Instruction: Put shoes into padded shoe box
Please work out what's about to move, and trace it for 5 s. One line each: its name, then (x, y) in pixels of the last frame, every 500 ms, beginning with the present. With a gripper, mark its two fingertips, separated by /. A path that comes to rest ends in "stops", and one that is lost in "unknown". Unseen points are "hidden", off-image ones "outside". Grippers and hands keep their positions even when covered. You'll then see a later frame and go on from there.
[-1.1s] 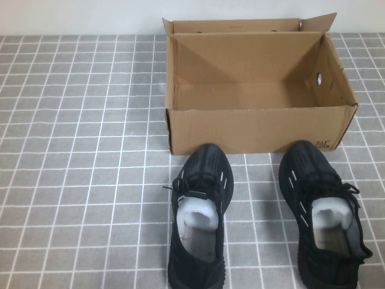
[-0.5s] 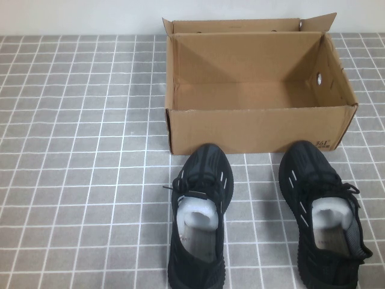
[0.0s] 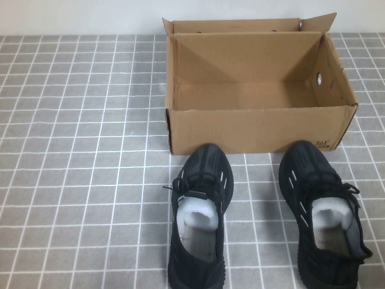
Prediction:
black sneaker: (324, 217) (324, 217) (324, 217) (324, 217) (324, 217) (324, 217) (323, 217) (319, 220) (316, 222) (304, 204) (259, 101)
robot's right gripper: outside outside outside outside outside outside (371, 212)/(372, 211) (344, 198)/(358, 182) (330, 206)/(339, 196) (339, 186)/(340, 185) (306, 70)/(307, 71)

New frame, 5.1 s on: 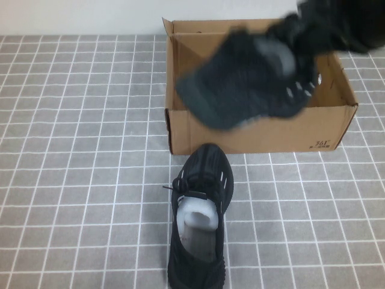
black sneaker: (250, 81) (244, 40) (247, 58) (247, 72) (247, 88) stops
robot's right gripper: (299, 44)/(300, 44) (263, 9)/(264, 10) (263, 32)/(264, 33) (258, 53)/(259, 54) (252, 31)/(268, 44) outside outside outside outside outside outside

